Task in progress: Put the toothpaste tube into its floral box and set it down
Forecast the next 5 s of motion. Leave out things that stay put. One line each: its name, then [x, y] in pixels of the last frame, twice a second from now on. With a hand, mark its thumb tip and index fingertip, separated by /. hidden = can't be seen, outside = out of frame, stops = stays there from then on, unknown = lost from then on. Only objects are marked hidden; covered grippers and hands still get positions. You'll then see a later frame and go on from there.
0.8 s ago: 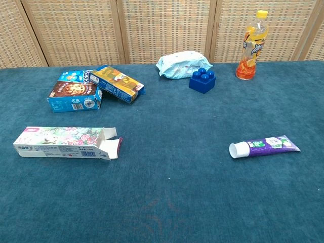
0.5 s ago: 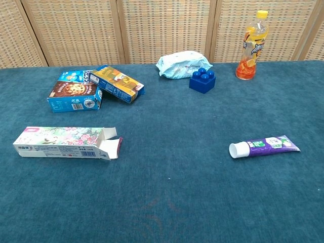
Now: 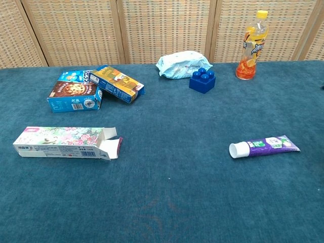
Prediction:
purple toothpaste tube: [264, 147] [264, 147] [264, 147] [263, 145] [270, 136] [289, 118] [301, 113] [304, 105] [301, 74] [290, 30] [280, 12]
floral toothpaste box: [65, 143] [65, 143] [65, 143] [65, 143] [65, 143] [65, 143] [65, 143] [70, 139] [103, 114] [156, 86] [186, 78]
left robot hand: outside outside outside outside outside [0, 127]/[32, 78] [43, 154]/[81, 110] [62, 154]/[88, 119] [99, 132]/[112, 97] [150, 107]/[157, 67] [181, 100]/[188, 58]
right robot hand: [323, 137]/[321, 88] [304, 157]/[279, 117] [286, 161]/[261, 130] [271, 154]/[257, 136] [272, 142]/[264, 129] [294, 125]/[285, 111] [307, 119]/[296, 106] [311, 112]/[300, 98] [311, 81]/[298, 66] [301, 36]/[286, 20] [291, 18]/[274, 4]

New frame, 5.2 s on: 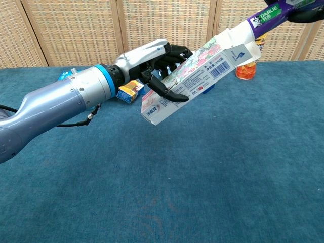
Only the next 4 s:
purple toothpaste tube: [276, 14] [278, 14] [268, 26] [264, 29] hidden hidden hidden hidden hidden
floral toothpaste box: [192, 77] [211, 72] [216, 74] [221, 71] [210, 66] [161, 85] [122, 121] [125, 137] [126, 143]
left robot hand: [189, 99]/[194, 58] [207, 95]/[211, 53] [212, 97]/[215, 54] [216, 95]/[219, 50] [205, 90]/[209, 44] [155, 107]/[168, 64] [108, 130]/[130, 90] [93, 122]/[120, 73] outside
right robot hand: [288, 19]/[270, 6] [293, 19]/[271, 8] [285, 23]/[263, 15] [283, 20]/[261, 16] outside outside outside outside outside

